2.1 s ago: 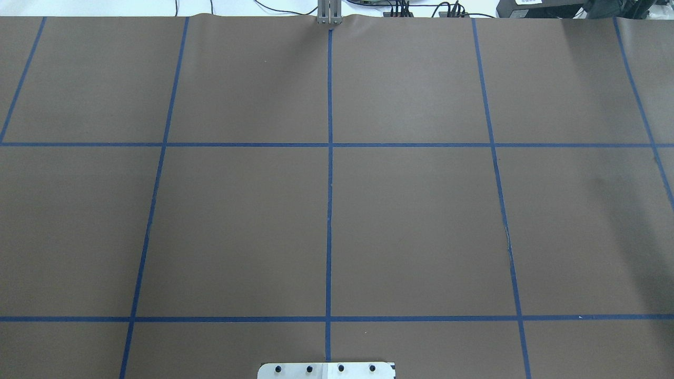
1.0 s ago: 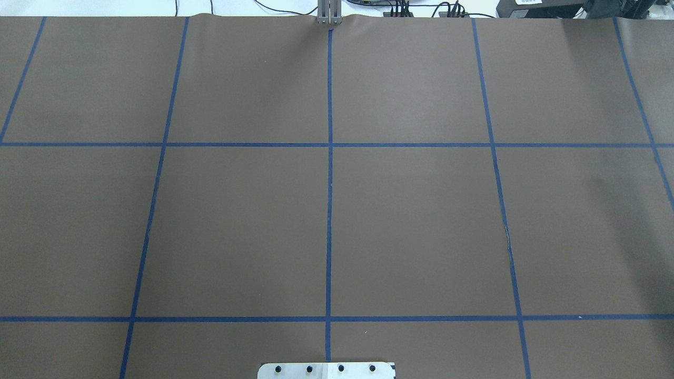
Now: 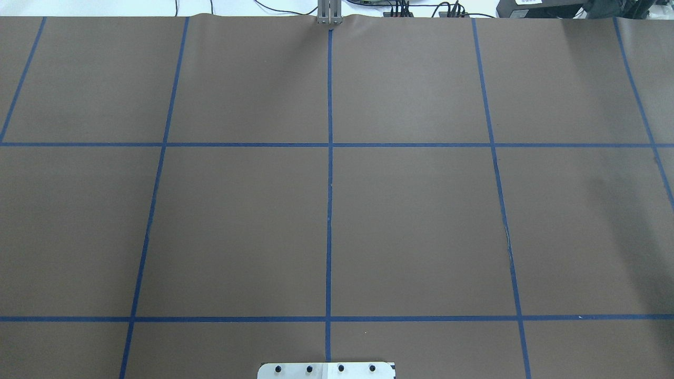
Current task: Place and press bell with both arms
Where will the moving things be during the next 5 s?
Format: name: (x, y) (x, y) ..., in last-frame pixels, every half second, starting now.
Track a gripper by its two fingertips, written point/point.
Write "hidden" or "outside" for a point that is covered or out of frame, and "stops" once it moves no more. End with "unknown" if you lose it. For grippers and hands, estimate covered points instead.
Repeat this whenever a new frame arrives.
light blue call bell: hidden hidden hidden hidden (47, 216) (166, 205) (267, 198) (319, 201) (326, 208) stops
robot's left gripper: outside outside outside outside (2, 227)/(31, 218) (149, 205)/(179, 196) (257, 198)/(285, 191) (305, 201)/(331, 195) (314, 208)/(339, 203) (313, 209)/(341, 203) (314, 204)/(346, 197)

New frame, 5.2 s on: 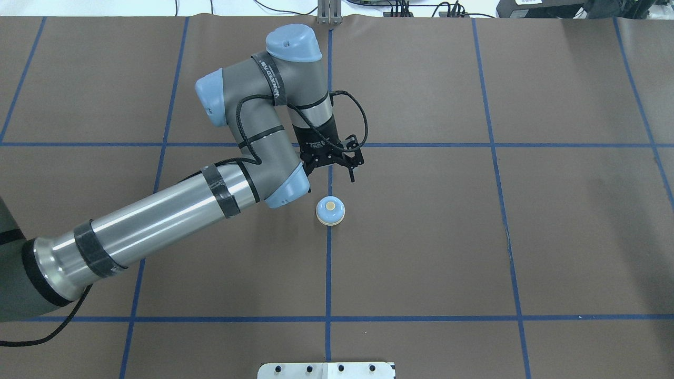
robot's left gripper: (310, 189)/(349, 180) (253, 152)/(293, 142) (129, 139)/(167, 138) (27, 141)/(67, 144) outside/(36, 155) outside/(29, 158) outside/(25, 160) outside/(22, 162) outside/(19, 164) outside outside
robot's right gripper: outside (644, 131)/outside (508, 133)/(547, 135) (394, 189)/(401, 189) (346, 201)/(346, 201) (325, 202)/(325, 202) (327, 201)/(327, 201) (329, 199)/(329, 199) (374, 171)/(374, 171) (511, 148)/(512, 148) (665, 147)/outside

